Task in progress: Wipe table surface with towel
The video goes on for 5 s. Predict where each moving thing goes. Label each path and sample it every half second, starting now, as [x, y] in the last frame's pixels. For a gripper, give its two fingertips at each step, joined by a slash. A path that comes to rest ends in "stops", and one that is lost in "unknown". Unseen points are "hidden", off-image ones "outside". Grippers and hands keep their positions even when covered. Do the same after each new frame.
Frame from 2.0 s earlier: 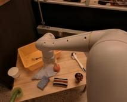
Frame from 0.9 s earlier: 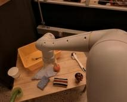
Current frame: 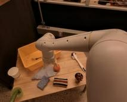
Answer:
light grey towel: [45, 73] [45, 73] [45, 73] [45, 73] [45, 73] [45, 73] [45, 73] [45, 73] [44, 73] [44, 73] [48, 72]
blue-grey sponge: [43, 83] [43, 83] [43, 83] [43, 83] [43, 83] [43, 83] [43, 83] [43, 83] [43, 83] [43, 83] [46, 82]
robot's right gripper: [44, 67]/[57, 66] [42, 65]/[54, 63] [39, 67]/[50, 64] [40, 70]/[51, 67] [38, 73]/[48, 70] [38, 74]/[49, 71] [39, 74]/[49, 70] [42, 73]/[47, 71] [44, 72]/[45, 72] [44, 73]/[45, 72] [47, 69]/[47, 69]

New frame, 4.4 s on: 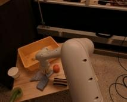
light grey towel: [43, 74] [47, 72] [52, 71] [57, 69] [67, 67] [69, 66] [62, 69] [54, 71] [56, 72] [62, 70] [60, 67]
blue-grey sponge: [42, 84] [45, 82] [48, 81] [51, 79] [52, 77] [52, 77] [51, 79] [51, 80] [50, 80] stops
orange fruit: [56, 69] hidden hidden hidden hidden [73, 72] hidden hidden [74, 74] [74, 74] hidden
robot's right gripper: [44, 73]/[45, 72] [46, 70]/[47, 70] [49, 64]/[50, 64] [57, 65]/[58, 65] [67, 65]/[68, 65] [69, 64]/[70, 65] [61, 63]/[62, 63] [52, 68]/[53, 68] [56, 71]/[57, 71] [64, 68]/[65, 68] [62, 65]/[63, 65]

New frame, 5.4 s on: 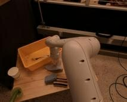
light grey towel: [55, 66] [53, 71] [60, 71] [62, 69] [58, 66] [57, 69] [58, 72] [60, 71] [61, 67] [55, 68] [55, 71]
blue-grey sponge: [51, 79] [51, 79] [50, 79] [51, 79] [51, 79] [50, 80] [50, 82] stops
robot's right gripper: [56, 64]/[57, 64] [55, 69]/[55, 69] [62, 70]/[63, 70] [64, 67]/[65, 67] [59, 64]/[60, 64] [53, 69]/[54, 69] [56, 72]/[57, 72] [65, 69]/[66, 69] [62, 65]/[63, 65] [55, 66]/[56, 66] [56, 70]/[57, 70]

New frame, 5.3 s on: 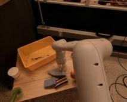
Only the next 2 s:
light grey towel: [59, 71] [59, 68] [55, 68] [49, 71] [51, 74]
robot's right gripper: [61, 70]/[62, 70] [64, 66]/[65, 66] [56, 63]/[57, 63] [50, 68]/[51, 68] [52, 74]/[53, 74]

